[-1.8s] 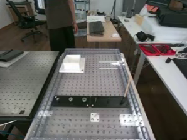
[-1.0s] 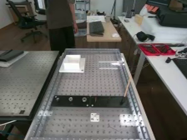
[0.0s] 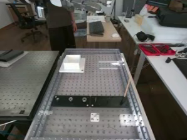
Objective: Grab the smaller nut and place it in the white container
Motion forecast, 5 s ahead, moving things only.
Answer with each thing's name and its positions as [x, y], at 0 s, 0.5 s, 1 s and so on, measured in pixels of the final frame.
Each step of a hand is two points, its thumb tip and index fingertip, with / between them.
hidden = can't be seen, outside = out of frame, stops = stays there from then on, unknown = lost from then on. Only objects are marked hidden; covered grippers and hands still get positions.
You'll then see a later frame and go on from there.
white and grey robot hand: [95, 2]/[109, 1] [89, 11]/[102, 10] [82, 20]/[95, 19] [69, 44]/[80, 44] [57, 63]/[68, 65] [51, 76]/[57, 76] [52, 82]/[57, 83] [53, 87]/[58, 88] [52, 91]/[57, 93] [54, 95]/[58, 97] [54, 97]/[58, 99]
human hand in black glove on the left: outside outside outside [50, 6]/[55, 10] [49, 9]/[54, 13] [49, 13]/[53, 18] [49, 16]/[53, 21] [50, 19]/[54, 23] [51, 21]/[55, 25] [51, 22]/[56, 27] [52, 23]/[56, 28]
bare human hand on the right: [73, 29]/[75, 32] outside outside [57, 13]/[59, 16] stops

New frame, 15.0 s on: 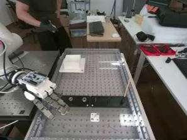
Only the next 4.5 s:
white and grey robot hand: [56, 99]/[60, 99] [59, 92]/[62, 92] [67, 66]/[70, 65] [70, 61]/[74, 60] [73, 56]/[77, 55] [76, 51]/[80, 49] [81, 28]/[91, 26] [82, 23]/[95, 21] [84, 22]/[97, 20] [85, 22]/[98, 20]
human hand in black glove on the left: [53, 26]/[58, 31] [55, 21]/[58, 24] [61, 13]/[66, 16] [61, 10]/[66, 12] [62, 7]/[67, 9] [62, 3]/[67, 6] outside outside outside outside
bare human hand on the right: [56, 13]/[58, 17] [56, 13]/[58, 17] [58, 12]/[60, 16] [63, 14]/[67, 18] [69, 17]/[74, 20] [75, 19]/[81, 22] [89, 27]/[97, 26] outside outside outside

